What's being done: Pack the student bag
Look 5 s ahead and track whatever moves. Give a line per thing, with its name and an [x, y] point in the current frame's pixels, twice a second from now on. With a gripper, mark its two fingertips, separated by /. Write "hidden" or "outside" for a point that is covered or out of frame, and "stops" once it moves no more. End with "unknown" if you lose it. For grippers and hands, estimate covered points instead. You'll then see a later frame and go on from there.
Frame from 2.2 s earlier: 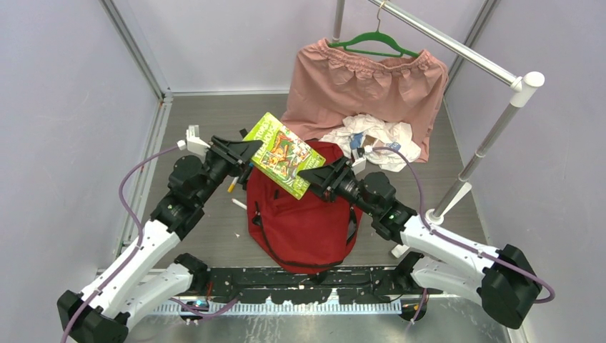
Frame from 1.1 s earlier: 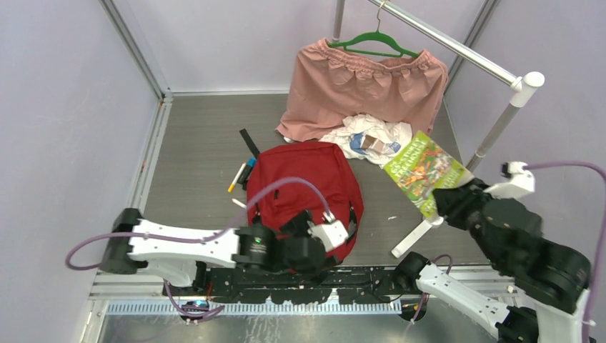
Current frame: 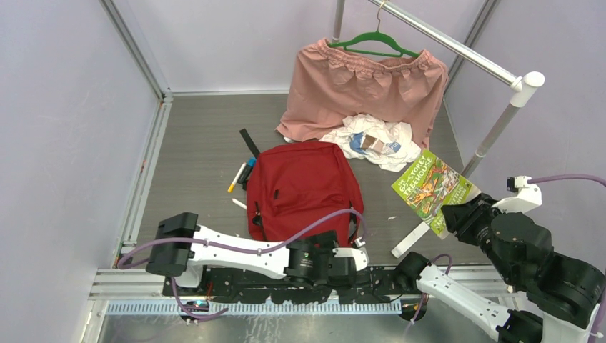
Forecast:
green paperback book: [436, 192] [403, 205] [365, 221] [331, 226] [318, 197] [305, 201] hidden hidden hidden hidden hidden
robot's left gripper: [313, 243]/[322, 272] [308, 219]/[308, 220] [300, 149]/[300, 149] [312, 152]/[313, 152] [321, 167]/[321, 168] [297, 162]/[319, 174] [246, 159]/[268, 160] [235, 193]/[251, 190] [243, 197]/[255, 192] [254, 194]/[256, 194] [253, 198]/[253, 198]
robot's right gripper: [443, 205]/[451, 207] [439, 207]/[447, 209] [390, 237]/[396, 235] [347, 225]/[352, 227] [316, 191]/[320, 195] [307, 200]/[322, 212] [353, 212]/[368, 214] [327, 230]/[331, 229] [319, 217]/[325, 216] stops

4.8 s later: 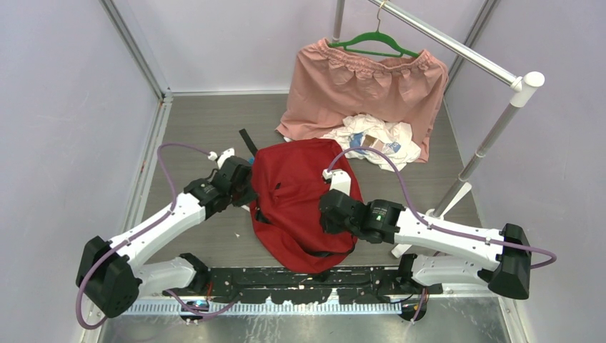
robot's left gripper: [255, 195]/[255, 194] [249, 207]/[249, 207] [251, 215]/[252, 215] [253, 218]/[253, 218] [268, 239]/[269, 239] [272, 242]/[272, 242] [220, 222]/[239, 215] [211, 204]/[242, 203] [228, 202]/[256, 202] [236, 201]/[262, 202] [251, 206]/[273, 209]
robot's right gripper: [321, 221]/[327, 220] [297, 212]/[314, 207] [270, 216]/[290, 208] [266, 206]/[266, 206] [260, 188]/[260, 188] [260, 187]/[268, 185] [283, 206]/[298, 202] [296, 219]/[311, 214] [286, 268]/[298, 259] [313, 246]/[327, 241] [331, 226]/[344, 223]

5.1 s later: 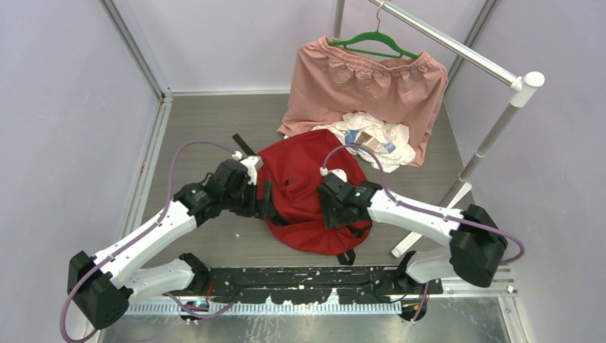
robot's left gripper: [254, 209]/[275, 213] [257, 212]/[277, 215] [259, 214]/[279, 218] [262, 216]/[282, 219] [268, 215]/[286, 219] [269, 217]/[278, 219] [271, 219]/[272, 219] [268, 215]/[269, 216] stops
robot's right gripper: [328, 225]/[341, 221] [307, 244]/[321, 237] [320, 222]/[339, 218] [309, 250]/[325, 241] [301, 250]/[318, 241] [310, 235]/[328, 228] [315, 221]/[333, 212] [309, 229]/[327, 218] [328, 217]/[328, 217] [310, 231]/[328, 218] [324, 216]/[324, 216]

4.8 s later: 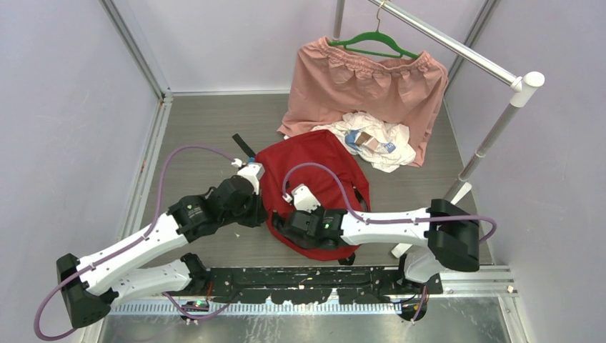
red backpack: [312, 195] [312, 196] [312, 197] [312, 197] [312, 197] [316, 198] [321, 199] [324, 200] stops
robot's left gripper: [267, 215]/[268, 215] [264, 217]/[277, 220] [279, 220]/[286, 222] [276, 222]/[285, 224] [279, 224]/[286, 226] [289, 224]/[289, 225] [313, 247]/[313, 247] [300, 237]/[316, 241] [282, 237]/[300, 237] [284, 237]/[302, 237] [289, 238]/[306, 238]
robot's right gripper: [324, 220]/[324, 220] [319, 212]/[319, 212] [324, 219]/[324, 219] [325, 218]/[325, 218] [325, 218]/[325, 218] [324, 221]/[332, 215] [322, 220]/[342, 210] [334, 222]/[354, 216] [313, 249]/[324, 246] [313, 249]/[320, 248] [314, 242]/[325, 243]

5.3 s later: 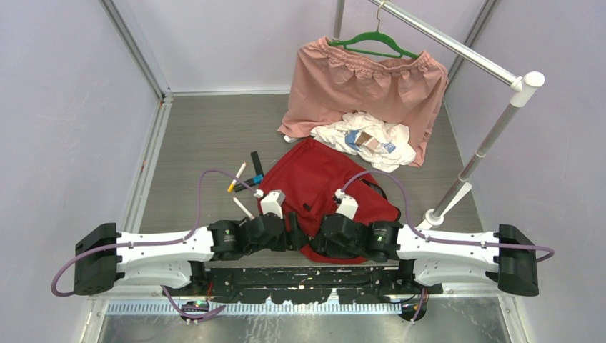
robot's left gripper: [290, 238]/[308, 238] [297, 239]/[309, 239] [303, 231]/[308, 231] [309, 234]/[311, 234] [310, 234]/[311, 234] [310, 234]/[311, 234] [310, 232]/[310, 232] [297, 207]/[297, 207] [293, 216]/[308, 217] [295, 207]/[314, 216] [308, 204]/[323, 213]
robot's right gripper: [312, 244]/[321, 244] [312, 247]/[317, 247] [316, 246]/[316, 246] [319, 242]/[319, 242] [320, 244]/[325, 244] [314, 247]/[327, 247] [320, 243]/[320, 243] [324, 249]/[324, 249] [327, 246]/[327, 246] stops

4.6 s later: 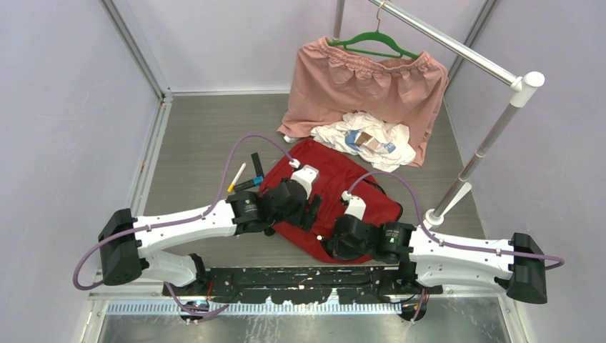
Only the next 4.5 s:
robot's left gripper: [296, 205]/[315, 216] [312, 206]/[318, 209] [308, 204]/[309, 205] [291, 195]/[292, 195] [282, 187]/[289, 188] [276, 203]/[292, 201] [293, 219]/[308, 214] [304, 219]/[311, 216] [294, 208]/[294, 208] [275, 208]/[275, 208]
robot's right gripper: [329, 246]/[329, 246] [330, 245]/[330, 245] [329, 245]/[329, 245] [323, 235]/[323, 235] [323, 231]/[323, 231] [332, 240]/[332, 240] [331, 241]/[331, 241] [331, 241]/[331, 241] [329, 239]/[329, 239] [318, 235]/[318, 235]

